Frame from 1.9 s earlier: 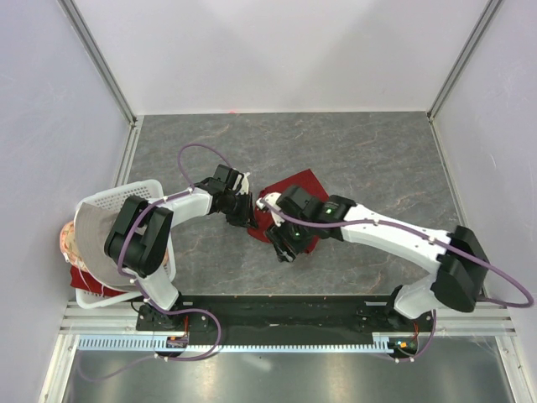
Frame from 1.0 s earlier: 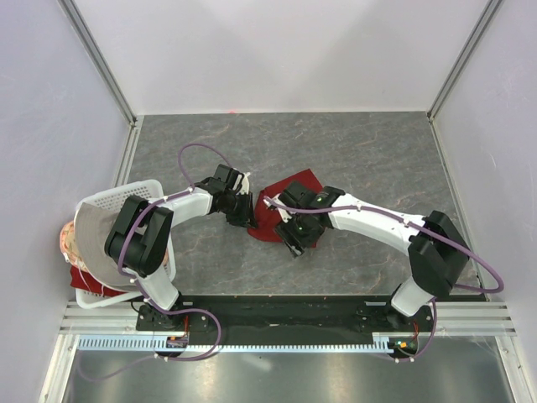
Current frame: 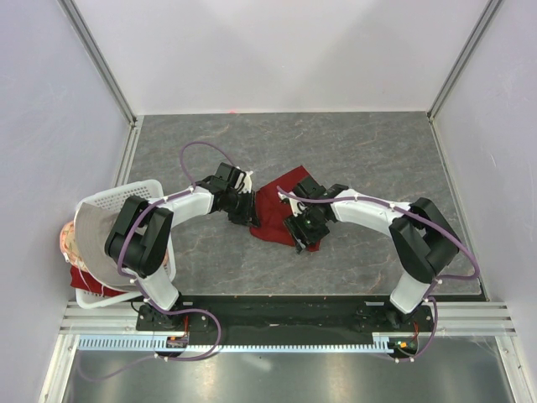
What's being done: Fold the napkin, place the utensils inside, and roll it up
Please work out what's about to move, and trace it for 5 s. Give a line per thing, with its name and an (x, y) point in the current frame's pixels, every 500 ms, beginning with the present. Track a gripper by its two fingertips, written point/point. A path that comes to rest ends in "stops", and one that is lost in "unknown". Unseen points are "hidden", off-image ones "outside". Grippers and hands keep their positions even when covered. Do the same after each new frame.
dark red cloth napkin: (290, 210) (290, 207) (290, 207) (290, 207) (289, 206) (289, 206) (287, 209) (282, 218) (277, 229) stops
robot's left gripper: (257, 226)/(259, 226) (255, 228)/(257, 228) (255, 228)/(257, 228) (255, 228)/(257, 228) (256, 228)/(257, 228) (256, 228)/(257, 228) (241, 224)/(256, 225) (227, 222)/(249, 221) (226, 221)/(247, 221) (237, 223)/(251, 224) (238, 231)/(249, 231)
robot's right gripper: (299, 251)/(310, 244) (278, 246)/(288, 233) (271, 252)/(277, 236) (275, 247)/(280, 231) (278, 242)/(283, 227) (278, 236)/(280, 231) (274, 239)/(274, 237) (268, 246)/(268, 245) (268, 256)/(268, 256) stops

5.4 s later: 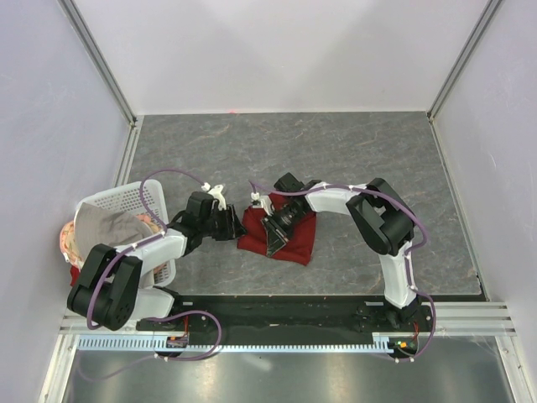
robot's right gripper: (269, 254)/(269, 253) (270, 252)/(271, 252) (271, 251)/(271, 251) (271, 251)/(271, 251) (278, 242)/(283, 236) (292, 245)/(304, 232) (293, 251)/(305, 236) (298, 255)/(302, 250) (295, 257)/(304, 247) (264, 250)/(273, 231) (265, 249)/(271, 233)

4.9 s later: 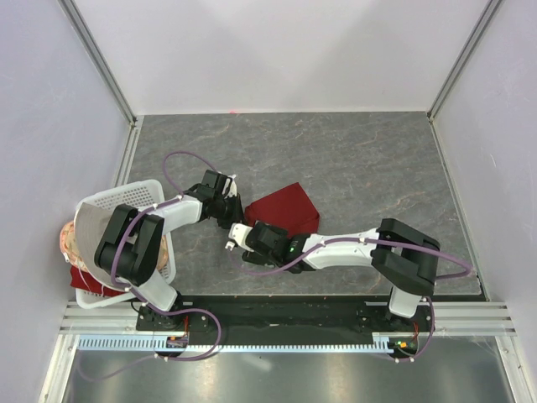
dark red cloth napkin: (282, 222) (282, 222) (284, 227) (286, 228) (287, 229) (287, 228) (287, 226) (286, 224) (287, 225) (284, 231) (281, 234)
robot's left gripper: (247, 228)/(248, 228) (243, 227)/(249, 226) (229, 223)/(246, 222) (237, 225)/(251, 225) (248, 226)/(253, 226) (251, 225)/(251, 225) (252, 224)/(252, 224) (252, 225)/(252, 225) (248, 225)/(254, 223) (236, 221)/(248, 221) (239, 227)/(248, 226)
robot's right gripper: (264, 251)/(271, 233) (266, 243)/(268, 238) (266, 245)/(267, 242) (268, 246)/(269, 245) (270, 245)/(271, 245) (270, 240)/(275, 237) (272, 236)/(281, 222) (272, 247)/(280, 228) (273, 242)/(276, 235) (270, 245)/(272, 243) (268, 246)/(270, 245)

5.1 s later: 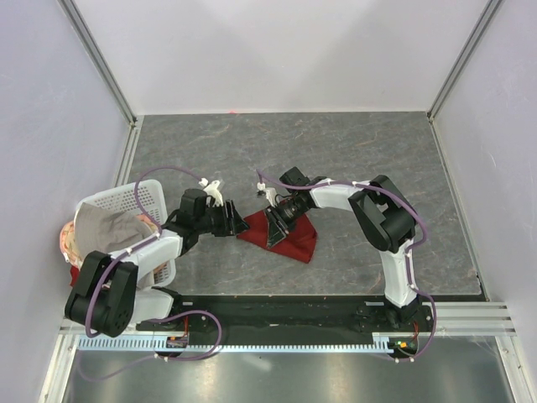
robot's left gripper: (239, 226)/(249, 226) (247, 230)/(247, 230) (248, 226)/(248, 226) (249, 226)/(249, 226) (248, 226)/(250, 226) (229, 220)/(244, 218) (229, 230)/(243, 229) (234, 228)/(245, 227) (240, 228)/(243, 227) stops
robot's right gripper: (268, 246)/(270, 245) (267, 247)/(271, 244) (274, 236)/(283, 225) (268, 247)/(275, 230) (274, 247)/(278, 236) (270, 242)/(272, 237) (266, 247)/(269, 245) (267, 249)/(269, 248) (266, 248)/(270, 246) (265, 236)/(274, 224) (262, 243)/(270, 226)

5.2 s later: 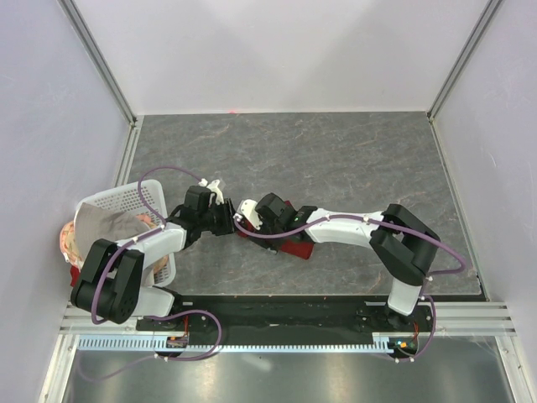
dark red cloth napkin: (279, 233) (278, 236) (275, 238) (274, 242) stops
robot's left gripper: (240, 227)/(246, 226) (232, 221)/(247, 219) (230, 227)/(244, 225) (235, 231)/(243, 230) (240, 232)/(242, 232) (243, 230)/(244, 229) (243, 230)/(244, 230) (233, 220)/(246, 218) (229, 228)/(243, 226) (235, 228)/(245, 228) (242, 230)/(242, 230)
robot's right gripper: (266, 245)/(273, 228) (268, 242)/(270, 236) (264, 245)/(266, 241) (264, 250)/(266, 248) (265, 247)/(270, 243) (262, 246)/(269, 228) (266, 250)/(272, 235) (266, 248)/(267, 243) (266, 247)/(267, 244) (266, 249)/(267, 247) (266, 245)/(273, 238)

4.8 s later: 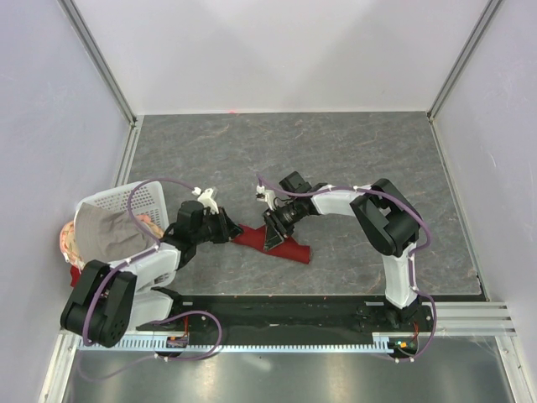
robot's left gripper: (241, 230)/(242, 230) (242, 228)/(243, 228) (243, 229)/(244, 229) (244, 230)/(244, 229) (244, 230)/(245, 230) (245, 230)/(245, 230) (238, 229)/(251, 227) (227, 228)/(243, 227) (235, 231)/(247, 231) (241, 233)/(246, 233) (245, 231)/(246, 231)
robot's right gripper: (265, 249)/(268, 247) (266, 237)/(274, 223) (267, 254)/(274, 235) (269, 250)/(276, 233) (271, 247)/(277, 228) (270, 246)/(276, 226) (273, 243)/(276, 236) (271, 248)/(273, 244) (269, 248)/(271, 246) (269, 248)/(271, 247) (270, 239)/(278, 231)

